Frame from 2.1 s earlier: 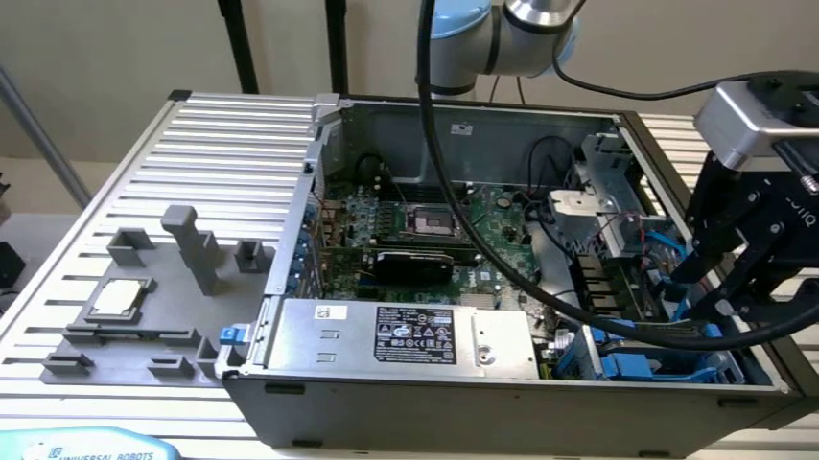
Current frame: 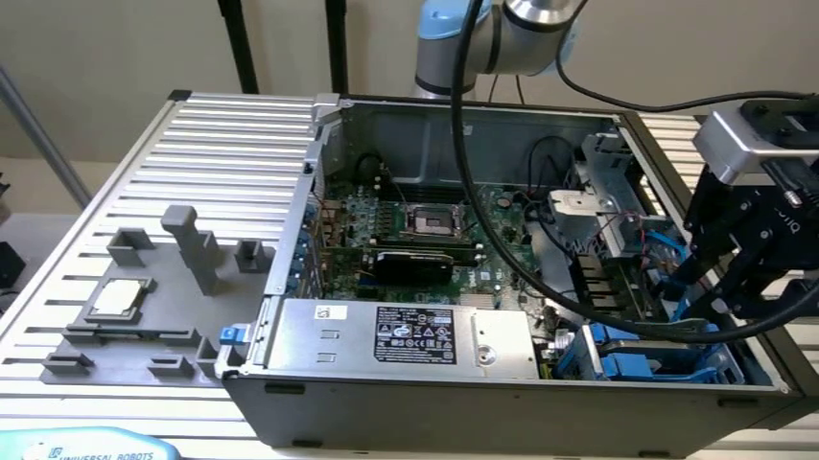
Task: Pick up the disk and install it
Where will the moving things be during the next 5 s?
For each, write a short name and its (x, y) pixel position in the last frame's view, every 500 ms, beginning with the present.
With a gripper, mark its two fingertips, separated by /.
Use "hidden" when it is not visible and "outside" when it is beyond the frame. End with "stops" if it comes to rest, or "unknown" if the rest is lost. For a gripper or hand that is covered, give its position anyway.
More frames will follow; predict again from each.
black two-finger gripper: (660, 287)/(680, 325) (656, 283)/(679, 326) (651, 279)/(678, 328) (658, 294)/(688, 344) (664, 309)/(699, 360) (672, 316)/(706, 364) (677, 317)/(709, 363) (677, 312)/(708, 356) stops

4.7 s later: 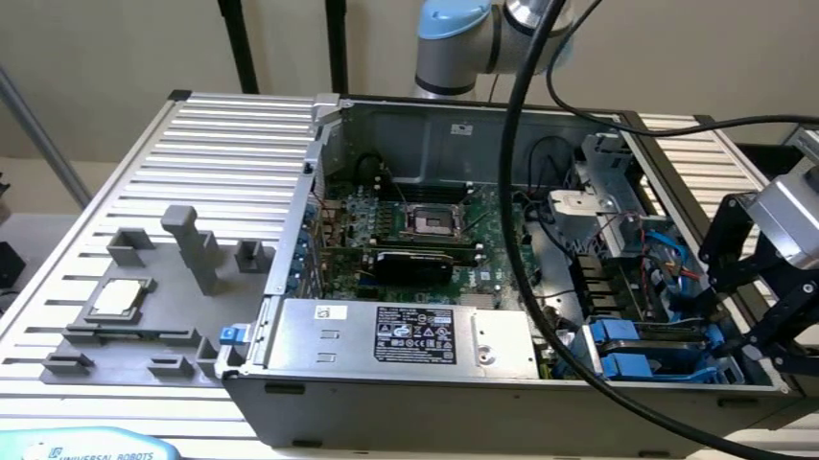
black two-finger gripper: (674, 310)/(708, 355) (673, 309)/(708, 354) (673, 308)/(708, 353) (673, 308)/(708, 352) (673, 307)/(708, 350) (676, 311)/(702, 346) (681, 315)/(695, 340) (682, 316)/(693, 338) (683, 315)/(693, 337) stops

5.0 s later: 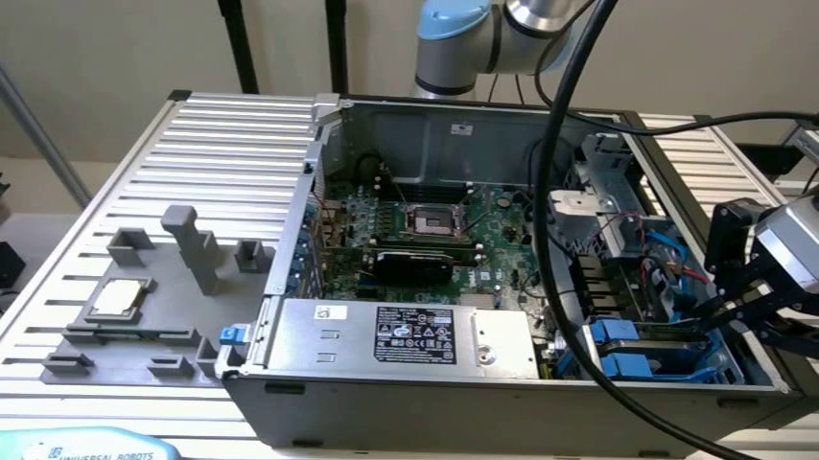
black two-finger gripper: (685, 317)/(691, 331) (680, 315)/(685, 328) (670, 313)/(675, 324) (651, 309)/(658, 321) (643, 306)/(651, 320) (640, 303)/(650, 320) (641, 300)/(651, 321) (644, 299)/(655, 321) stops

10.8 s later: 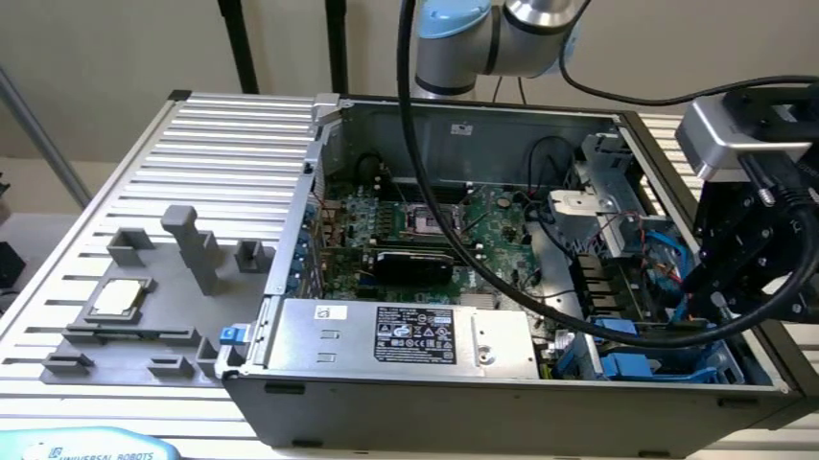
black two-finger gripper: (673, 286)/(681, 313) (663, 285)/(671, 312) (653, 284)/(661, 310) (647, 284)/(654, 310) (645, 286)/(653, 312) (643, 285)/(650, 311) (640, 284)/(648, 311) (636, 286)/(644, 312) (635, 290)/(642, 316) (635, 295)/(642, 321) (638, 299)/(646, 325)

